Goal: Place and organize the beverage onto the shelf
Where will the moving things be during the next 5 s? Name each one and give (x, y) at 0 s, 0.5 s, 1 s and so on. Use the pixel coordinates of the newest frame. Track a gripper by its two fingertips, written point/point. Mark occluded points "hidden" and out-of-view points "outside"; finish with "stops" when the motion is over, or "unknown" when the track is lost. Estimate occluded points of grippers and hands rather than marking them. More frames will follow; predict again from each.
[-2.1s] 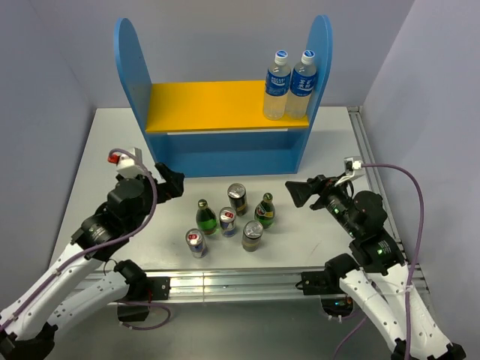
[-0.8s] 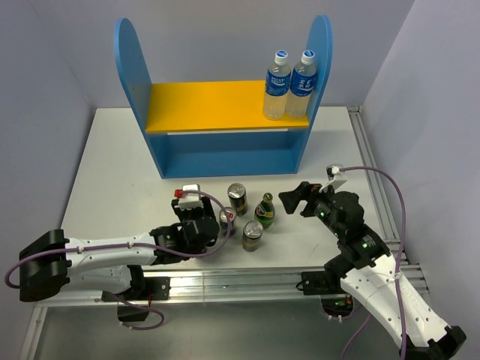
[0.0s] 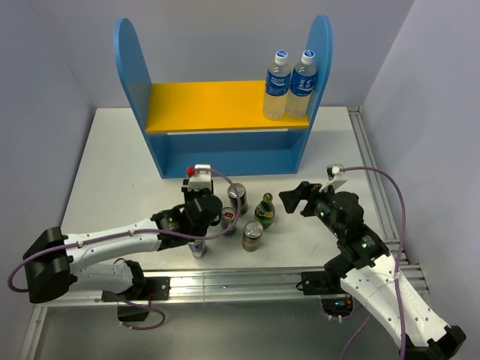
green glass bottle with red label: hidden (189, 141) (173, 104) (164, 98) stops
robot's left gripper: (196, 185)/(205, 185) (179, 117)/(189, 116) (159, 70)/(170, 70) (153, 69)/(163, 69) (137, 71)/(167, 66) (128, 71)/(162, 64) (178, 138)/(207, 143) (227, 189)/(250, 201) (246, 194)/(269, 207) (261, 190)/(283, 202) (268, 191)/(275, 194)
robot's right gripper: (280, 193)/(302, 192) (281, 193)/(303, 193) (281, 194)/(303, 194) (282, 194)/(303, 193) (282, 194)/(303, 193) (281, 194)/(303, 194) (284, 193)/(306, 194) (301, 186)/(323, 195) stops

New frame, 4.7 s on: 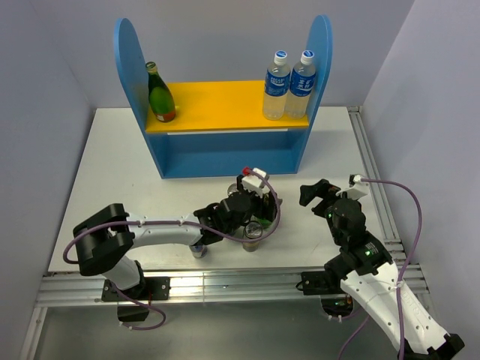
green Perrier bottle: (265, 212) (267, 212) (260, 200) (244, 151) (218, 115) (205, 101) (197, 95) (189, 94) stops
robot's left gripper: (261, 190)/(281, 200) (268, 190)/(275, 193) (262, 183)/(269, 187) (251, 128)/(259, 131) (210, 72)/(221, 73) (200, 63)/(210, 64) (189, 62)/(199, 62) (177, 64)/(186, 62) (164, 68)/(196, 63) (147, 67)/(181, 61) (156, 161)/(185, 158)

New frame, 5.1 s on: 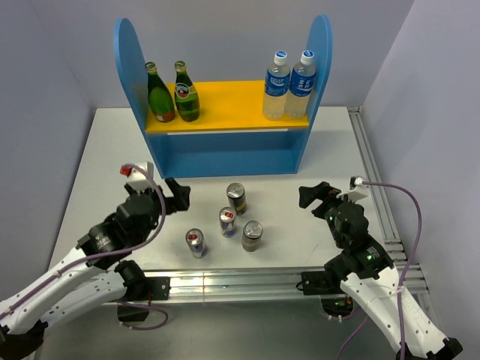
blue and silver Red Bull can: (196, 243) (196, 243) (195, 242) (194, 241) hidden hidden hidden hidden hidden (181, 155) (181, 155)
robot's left gripper: (162, 188)/(188, 186) (184, 231)/(208, 229) (172, 242)/(201, 243) (185, 239)/(208, 236) (185, 225)/(199, 221) (177, 186)/(192, 183) (176, 159)/(190, 156) (175, 157)/(189, 154) (169, 156)/(192, 150) (167, 163)/(191, 158) (176, 176)/(202, 172)

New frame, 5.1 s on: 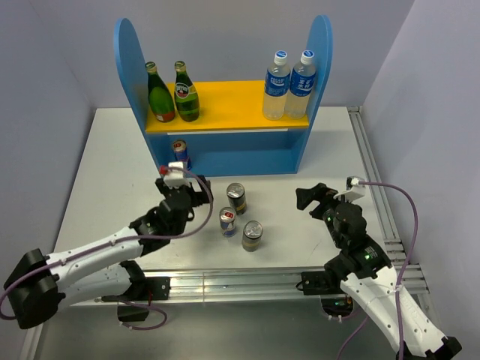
blue and silver Red Bull can: (228, 222) (228, 222) (228, 222) (226, 218) (210, 206) hidden hidden hidden hidden (199, 156) (199, 156)
robot's left gripper: (182, 183)/(208, 181) (201, 229)/(226, 236) (210, 229)/(235, 235) (222, 216)/(235, 218) (207, 204)/(222, 205) (193, 170)/(207, 170) (195, 157)/(208, 156) (190, 154)/(211, 152) (189, 157)/(213, 156) (182, 161)/(208, 157) (171, 193)/(197, 189)
robot's right gripper: (298, 189)/(319, 196) (299, 189)/(321, 197) (299, 188)/(321, 196) (299, 188)/(321, 196) (299, 188)/(321, 196) (299, 188)/(321, 196) (299, 189)/(320, 196) (299, 189)/(320, 196) (299, 189)/(320, 196) (299, 189)/(320, 196) (276, 207)/(293, 201)

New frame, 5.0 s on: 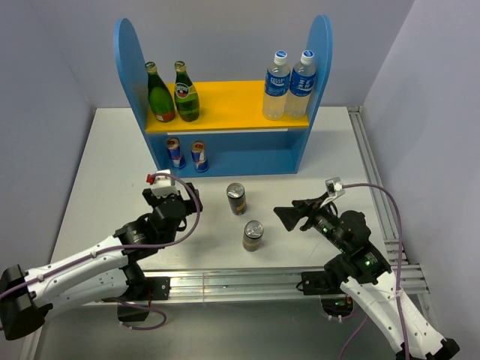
black and gold can: (252, 236) (252, 236) (252, 236) (251, 235) (251, 232) (251, 228) (253, 221) (268, 208) (278, 181) (275, 158) hidden
robot's left gripper: (170, 194)/(196, 190) (166, 199)/(193, 194) (167, 200)/(193, 196) (167, 200)/(193, 196) (168, 200)/(194, 196) (170, 201)/(196, 197) (173, 201)/(199, 197) (193, 204)/(218, 204) (209, 205)/(234, 208) (218, 201)/(243, 205) (224, 197)/(248, 201)
robot's right gripper: (275, 208)/(292, 202) (259, 228)/(277, 221) (250, 244)/(270, 235) (248, 240)/(270, 233) (242, 234)/(264, 227) (242, 231)/(261, 225) (247, 222)/(262, 219) (262, 209)/(279, 208) (272, 179)/(288, 182) (269, 155)/(285, 159) (271, 146)/(286, 150)

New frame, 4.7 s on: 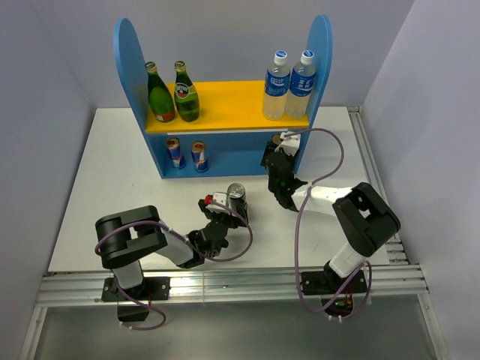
black and gold can: (236, 199) (236, 199) (236, 199) (237, 196) (242, 185) (245, 163) hidden hidden (256, 156) stops
robot's left gripper: (222, 199)/(246, 203) (224, 197)/(248, 200) (226, 194)/(249, 197) (233, 190)/(249, 192) (236, 186)/(252, 189) (239, 157)/(255, 159) (249, 150)/(264, 151) (248, 149)/(271, 150) (240, 159)/(264, 161) (234, 185)/(260, 189) (181, 188)/(212, 187)
robot's right gripper: (270, 149)/(286, 152) (267, 146)/(287, 150) (267, 142)/(291, 149) (273, 150)/(298, 157) (285, 170)/(309, 179) (289, 174)/(313, 183) (291, 174)/(315, 183) (292, 175)/(316, 185) (290, 177)/(314, 187) (282, 185)/(306, 191) (278, 170)/(305, 167)

